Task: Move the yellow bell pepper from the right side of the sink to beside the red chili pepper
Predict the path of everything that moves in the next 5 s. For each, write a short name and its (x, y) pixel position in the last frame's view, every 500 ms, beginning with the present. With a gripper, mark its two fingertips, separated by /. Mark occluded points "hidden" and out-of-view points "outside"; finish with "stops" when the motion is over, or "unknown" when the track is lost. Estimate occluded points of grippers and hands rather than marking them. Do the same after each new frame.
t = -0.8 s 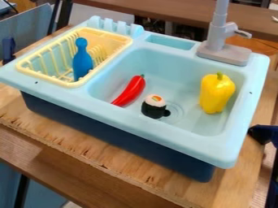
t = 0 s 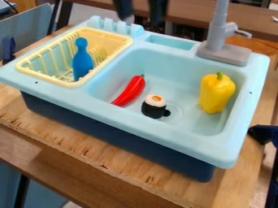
yellow bell pepper: (216, 93) (216, 93) (216, 93) (217, 94) (218, 94) (219, 95) (217, 95) (182, 63) (152, 52) (150, 59) (149, 66)
black robot gripper: (126, 19)/(156, 24) (148, 33)/(176, 42) (170, 47)/(197, 59) (189, 60)/(214, 75) (198, 70)/(219, 83) (205, 78)/(222, 88) (208, 80)/(214, 83) (170, 47)/(176, 50) (139, 37)/(145, 39) (139, 45)/(145, 47) (139, 53)/(144, 55)

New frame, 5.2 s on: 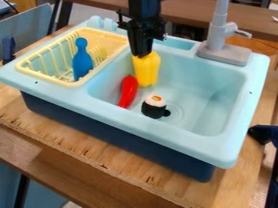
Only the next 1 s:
black robot gripper: (137, 55)/(142, 57) (136, 60)/(142, 62) (134, 46)/(152, 53)

